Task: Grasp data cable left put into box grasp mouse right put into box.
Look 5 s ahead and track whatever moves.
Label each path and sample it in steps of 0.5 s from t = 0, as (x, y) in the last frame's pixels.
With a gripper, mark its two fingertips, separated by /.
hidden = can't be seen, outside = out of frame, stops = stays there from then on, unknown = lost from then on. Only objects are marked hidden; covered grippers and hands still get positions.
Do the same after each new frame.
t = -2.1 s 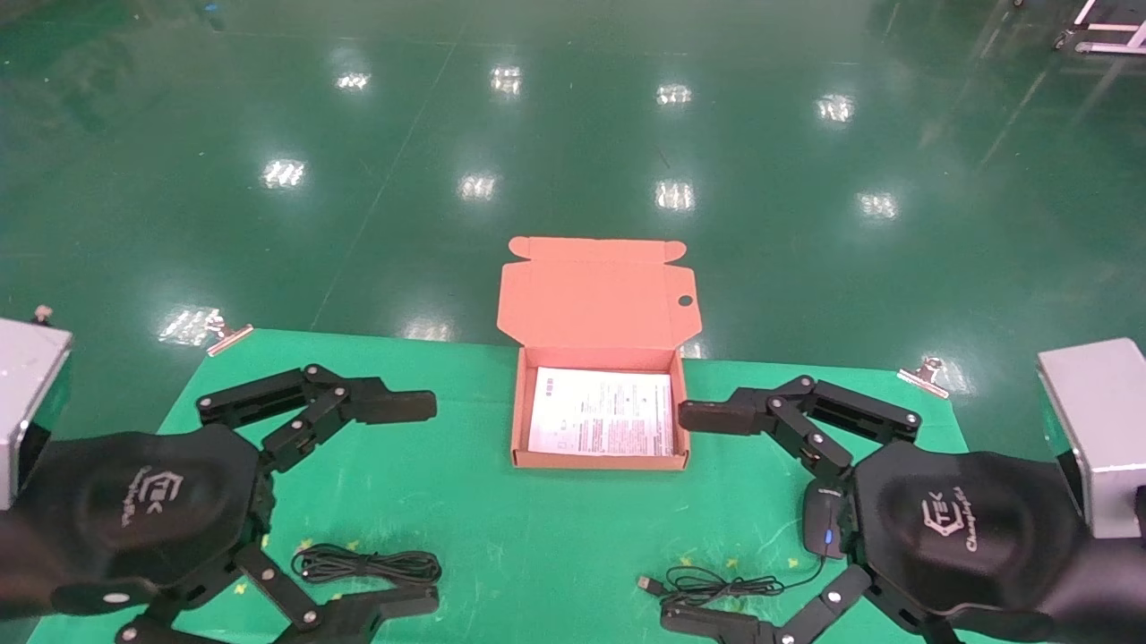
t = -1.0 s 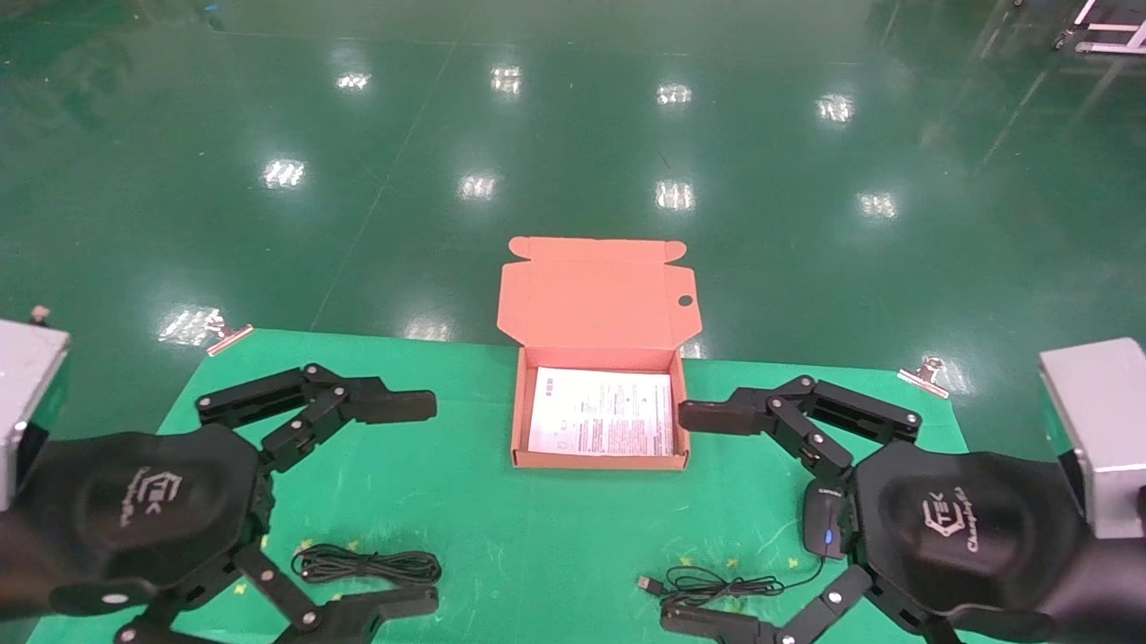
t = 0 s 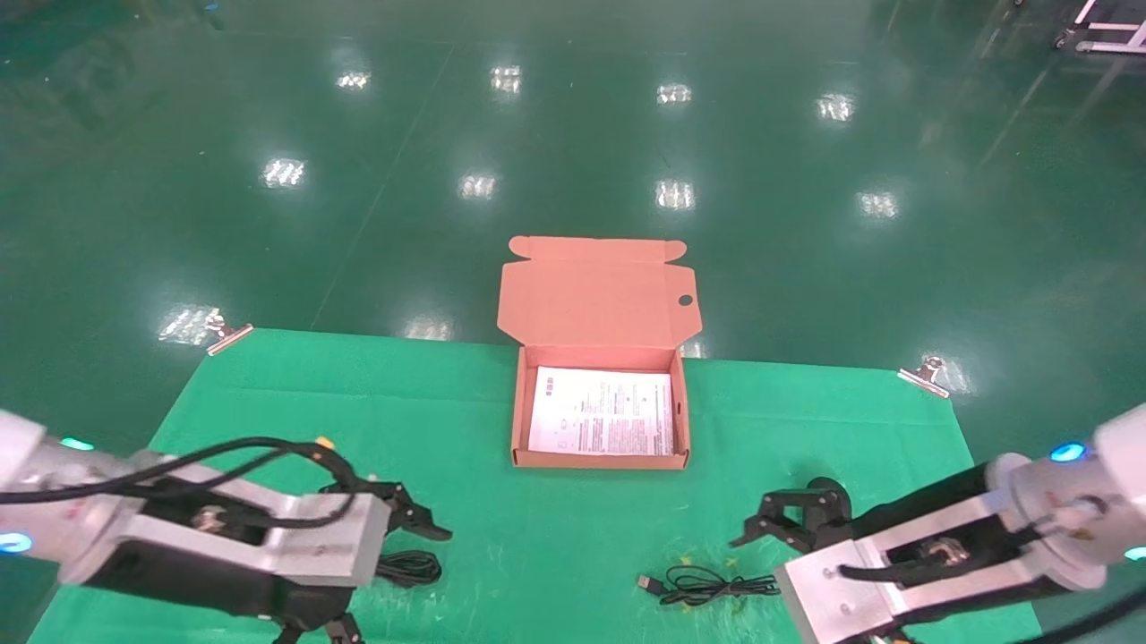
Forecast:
coiled black data cable: (365, 565) (365, 565) (365, 565) (365, 565) (365, 565) (365, 565) (367, 566) (371, 566) (370, 536) (369, 469) (414, 333)
black wired mouse: (825, 517) (825, 517) (825, 517) (825, 517) (825, 517) (825, 517) (825, 517) (825, 517) (823, 512) (818, 499) (707, 290)
robot's left gripper: outside/(442, 562) outside/(410, 581) outside/(399, 570) (374, 631)/(383, 556) (356, 622)/(363, 549) (353, 619)/(359, 554) (359, 607)/(363, 567) (363, 594)/(364, 579) (361, 577)/(362, 569) (366, 490)/(367, 483) (411, 351)/(411, 344)
robot's right gripper: outside/(739, 575) outside/(781, 583) outside/(755, 578) outside/(732, 571) (752, 642)/(729, 568) (748, 637)/(729, 572) (741, 623)/(730, 584) (736, 609)/(733, 597) (740, 593)/(739, 589) (788, 456)/(787, 452) (736, 225)/(737, 221)

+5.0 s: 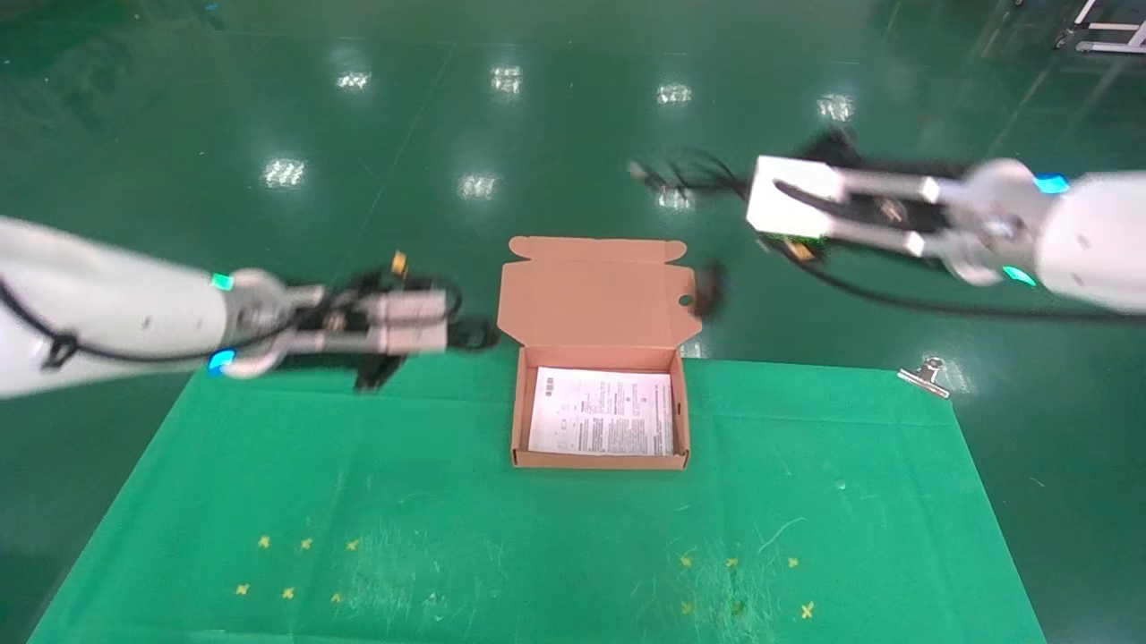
coiled black data cable: (414, 333) (428, 222) (385, 265) (341, 302) (329, 311) (329, 311) (329, 311) (423, 344) (540, 386) (591, 413) (592, 433)
black wired mouse: (707, 290) (618, 279) (632, 324) (584, 371) (580, 388) (579, 404) stops
robot's left gripper: (411, 351)/(411, 344) (430, 250)/(430, 243) (386, 287)/(386, 280) (334, 324)/(333, 316) (328, 328)/(327, 321) (328, 328)/(327, 321) (329, 329)/(329, 322) (413, 355)/(413, 348) (545, 378)/(546, 371) (586, 404)/(587, 398) (586, 397)/(588, 386)
robot's right gripper: (736, 225)/(737, 221) (640, 144)/(641, 139) (621, 215)/(622, 211) (586, 280)/(586, 277) (608, 345)/(608, 342) (608, 370)/(608, 367) (603, 366)/(604, 363) (638, 361)/(641, 349) (730, 328)/(744, 289) (768, 328)/(795, 264) (770, 329)/(800, 259)

